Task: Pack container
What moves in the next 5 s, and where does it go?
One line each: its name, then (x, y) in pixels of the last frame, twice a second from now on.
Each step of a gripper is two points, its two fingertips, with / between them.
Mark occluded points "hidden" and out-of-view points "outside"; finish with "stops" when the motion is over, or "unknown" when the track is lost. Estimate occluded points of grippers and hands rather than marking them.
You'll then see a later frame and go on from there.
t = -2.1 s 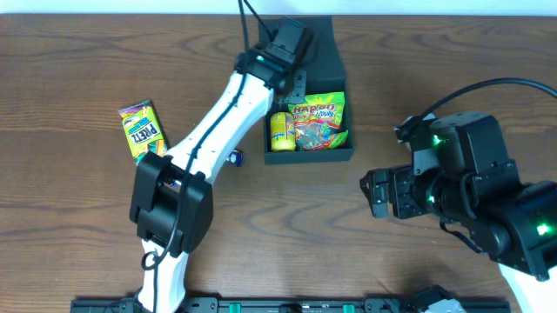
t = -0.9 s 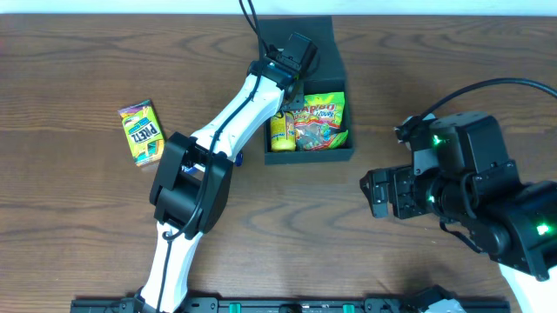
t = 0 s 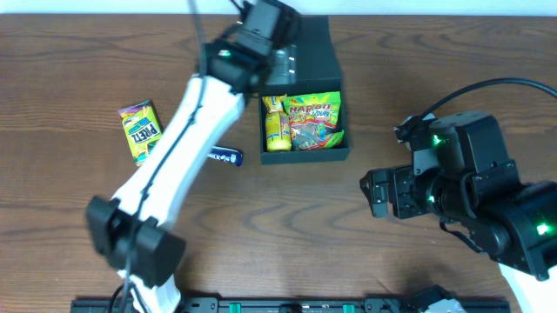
green Pretz packet: (144, 133) (144, 133) (144, 133) (144, 133) (144, 133) (144, 133) (144, 131) (146, 110) (237, 96) (300, 106) (321, 110)
left gripper: (252, 72)/(283, 74) (155, 78)/(187, 75) (117, 106)/(155, 97) (124, 132)/(163, 123) (124, 136)/(165, 128) (128, 138)/(162, 130) (128, 136)/(161, 128) (131, 117)/(164, 110) (220, 104)/(252, 105) (283, 115)/(314, 117) (305, 121)/(336, 122)

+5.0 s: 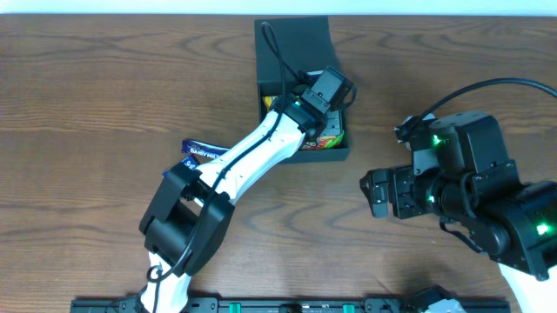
left gripper: (305, 121)/(336, 122) (305, 123)/(338, 123) (299, 123)/(343, 124) (298, 117)/(335, 118) (312, 117)/(324, 118) (316, 122)/(322, 122) (317, 123)/(322, 124) (281, 116)/(289, 114) (237, 107)/(248, 100) (218, 128)/(233, 114) (206, 158)/(224, 136)

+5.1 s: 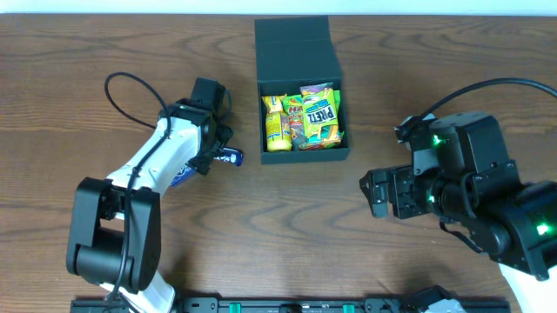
Dairy Milk chocolate bar: (212, 153) (213, 153) (214, 152) (214, 150) (219, 138) (253, 111) (289, 119) (294, 121) stops
left gripper: (204, 163)/(222, 140) (208, 163)/(221, 142) (210, 160)/(220, 144) (211, 157)/(219, 143) (216, 145)/(225, 133) (248, 114)/(260, 109) (283, 122)/(297, 121) (288, 126)/(301, 125) (278, 121)/(294, 121) (251, 116)/(273, 117) (181, 133)/(208, 126)

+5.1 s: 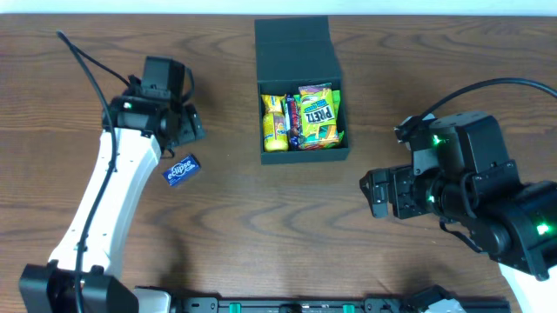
blue Eclipse mint tin: (181, 170) (181, 170) hidden (181, 170) hidden (181, 170) (198, 132) (244, 107) (292, 114) stops
left gripper: (167, 136)/(195, 128) (169, 154)/(201, 156) (170, 163)/(203, 176) (167, 164)/(198, 176) (169, 167)/(198, 177) (173, 169)/(191, 174) (189, 132)/(207, 133) (233, 108)/(252, 106) (282, 115)/(301, 113) (281, 116)/(303, 112) (270, 114)/(298, 112)

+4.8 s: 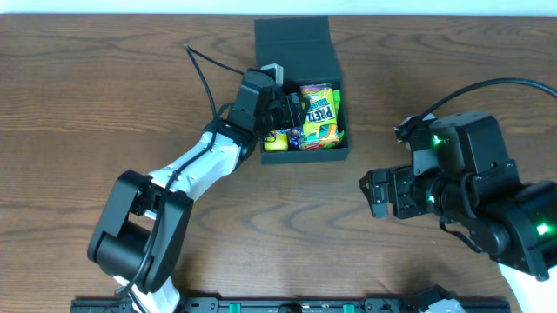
dark box with hinged lid: (301, 91) (301, 91) (301, 91) (301, 91) (301, 91) (301, 91) (301, 91) (300, 89) (299, 83) (300, 91) (302, 121)
left gripper: (278, 116)/(306, 110) (257, 113)/(285, 115) (245, 99)/(268, 103) (241, 78)/(256, 79) (236, 58)/(243, 56) (238, 56)/(242, 53) (248, 64)/(251, 61) (253, 65)/(256, 61) (252, 50)/(255, 47) (253, 44)/(255, 41) (254, 50)/(257, 47)
right gripper: (361, 185)/(361, 180) (361, 185)/(361, 180) (362, 165)/(362, 160) (363, 131)/(363, 127) (364, 98)/(363, 93) (357, 77)/(356, 73) (344, 69)/(343, 65) (338, 65)/(337, 61) (340, 55)/(340, 44) (337, 58)/(338, 48) (325, 67)/(325, 63)

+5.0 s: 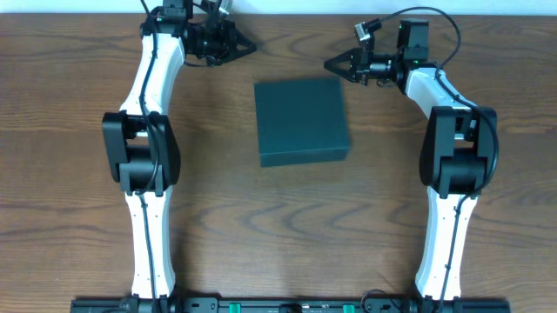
left gripper: (254, 50)/(257, 47) (230, 41)/(232, 37) (215, 70)/(218, 65) (224, 153)/(227, 147) (225, 201)/(228, 195) (203, 205)/(207, 200) (186, 213)/(190, 208) (199, 210)/(203, 206) (205, 209)/(209, 205) stops
right gripper: (325, 67)/(325, 63) (346, 55)/(346, 51) (359, 78)/(359, 74) (345, 148)/(344, 143) (335, 190)/(335, 185) (334, 190)/(334, 184) (334, 190)/(334, 184) (334, 190)/(334, 184) (335, 189)/(334, 183) (336, 184)/(336, 178) (341, 198)/(340, 193)

